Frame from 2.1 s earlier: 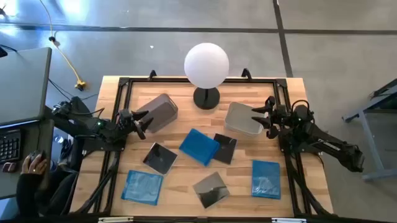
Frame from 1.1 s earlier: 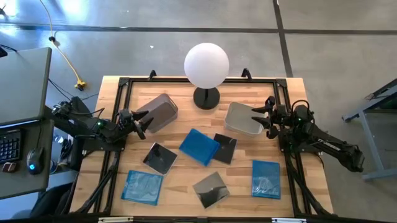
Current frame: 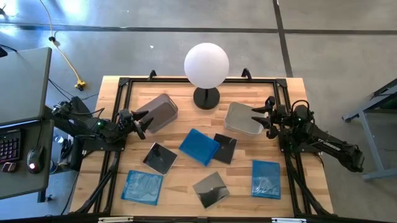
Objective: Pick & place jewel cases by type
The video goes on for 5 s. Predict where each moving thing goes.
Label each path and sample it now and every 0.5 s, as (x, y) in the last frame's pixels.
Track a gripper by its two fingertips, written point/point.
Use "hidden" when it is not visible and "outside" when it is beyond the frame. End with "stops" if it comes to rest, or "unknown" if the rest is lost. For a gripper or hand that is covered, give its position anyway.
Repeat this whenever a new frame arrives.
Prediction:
robot's left gripper: (149, 112)/(154, 118) (149, 112)/(154, 118) (149, 112)/(154, 118) (149, 112)/(154, 118) (149, 112)/(154, 118) (149, 112)/(154, 118) (150, 112)/(154, 118) (153, 116)/(155, 122) (155, 121)/(156, 127) (152, 115)/(155, 121) (151, 114)/(155, 120)

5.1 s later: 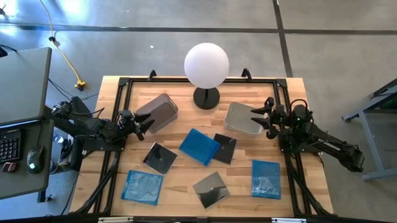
robot's left gripper: (151, 114)/(155, 120) (153, 117)/(154, 124) (158, 120)/(160, 129) (169, 127)/(172, 136) (177, 123)/(181, 132) (181, 132)/(184, 138) (182, 136)/(187, 141) (188, 138)/(193, 142) (188, 137)/(193, 142) (182, 137)/(188, 142) (189, 142)/(194, 146)
robot's right gripper: (251, 118)/(251, 112) (251, 119)/(251, 111) (255, 114)/(255, 107) (254, 115)/(254, 108) (243, 125)/(242, 117) (218, 139)/(217, 130) (216, 152)/(213, 145) (218, 159)/(215, 152) (215, 156)/(212, 150) stops

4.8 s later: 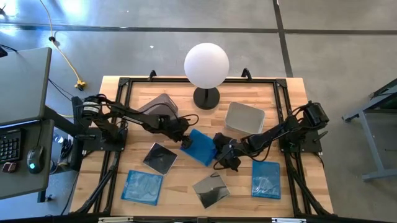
blue jewel case: (201, 147) (203, 148) (202, 150) (202, 151) (202, 151) (203, 152) (205, 152) (210, 149) (220, 135) (228, 126) (236, 118)
robot's left gripper: (187, 142)/(192, 146) (190, 142)/(194, 147) (190, 142)/(194, 147) (190, 142)/(195, 146) (190, 144)/(195, 147) (191, 145)/(196, 149) (191, 145)/(196, 149) (198, 133)/(202, 136) (206, 120)/(208, 123) (207, 123)/(208, 126) (200, 132)/(199, 136)
robot's right gripper: (214, 157)/(211, 151) (216, 158)/(212, 154) (219, 162)/(216, 158) (218, 161)/(215, 156) (214, 168)/(210, 163) (212, 165)/(209, 161) (211, 159)/(209, 156) (214, 156)/(213, 155) (222, 141)/(222, 141) (231, 128)/(232, 128) (238, 120)/(239, 119)

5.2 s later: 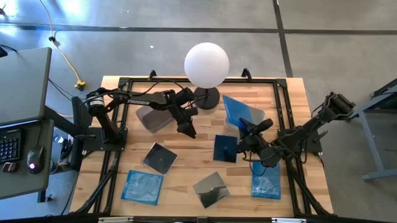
blue jewel case: (239, 114) (232, 125) (214, 126) (187, 120) (165, 118) (162, 116) stops
robot's left gripper: (196, 135)/(195, 138) (187, 115)/(188, 123) (172, 103)/(173, 112) (163, 100)/(164, 109) (161, 102)/(162, 112) (161, 103)/(162, 112) (161, 103)/(162, 112) (152, 112)/(155, 120) (143, 147)/(148, 151) (133, 174)/(137, 181) (132, 174)/(137, 182)
robot's right gripper: (238, 121)/(240, 119) (238, 123)/(240, 121) (215, 129)/(216, 126) (193, 119)/(193, 117) (168, 123)/(168, 121) (168, 118)/(167, 115) (168, 115)/(167, 112) (179, 125)/(177, 122) (186, 134)/(184, 131) (182, 135)/(181, 133) (183, 135)/(181, 132)

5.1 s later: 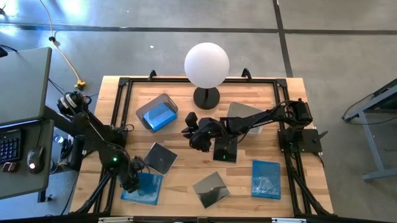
blue jewel case: (142, 187) (150, 184) (162, 168) (166, 164) (168, 162) stops
black jewel case: (160, 159) (163, 157) (172, 143) (175, 139) (178, 137) stops
robot's left gripper: (132, 174)/(135, 183) (141, 169)/(145, 177) (160, 150)/(165, 157) (166, 144)/(171, 150) (170, 150)/(175, 155) (154, 149)/(160, 155) (149, 146)/(156, 151) (152, 148)/(159, 153) (154, 150)/(161, 154) (158, 151)/(164, 156) (155, 149)/(162, 154)
robot's right gripper: (183, 135)/(181, 132) (183, 138)/(182, 135) (186, 155)/(184, 152) (187, 157)/(185, 154) (188, 161)/(186, 157) (192, 173)/(188, 169) (187, 173)/(184, 169) stops

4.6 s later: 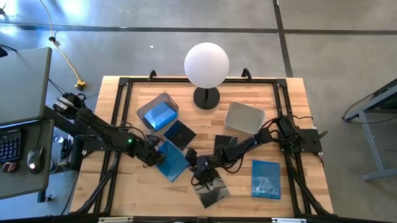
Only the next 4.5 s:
blue jewel case: (169, 161) (169, 161) (170, 161) (172, 163) (174, 164) (176, 163) (178, 161) (179, 154) (180, 146) (181, 140)
robot's left gripper: (157, 151)/(163, 156) (156, 149)/(162, 154) (156, 152)/(163, 157) (159, 155)/(166, 159) (161, 157)/(168, 161) (162, 158)/(168, 162) (165, 166)/(171, 169) (164, 164)/(170, 168) (160, 155)/(165, 159) (157, 141)/(160, 145)
robot's right gripper: (189, 171)/(185, 167) (189, 170)/(185, 167) (186, 168)/(183, 164) (189, 170)/(185, 168) (190, 170)/(186, 168) (190, 165)/(187, 162) (188, 161)/(185, 159) (188, 157)/(187, 156) (191, 149)/(190, 149) (184, 133)/(184, 133)

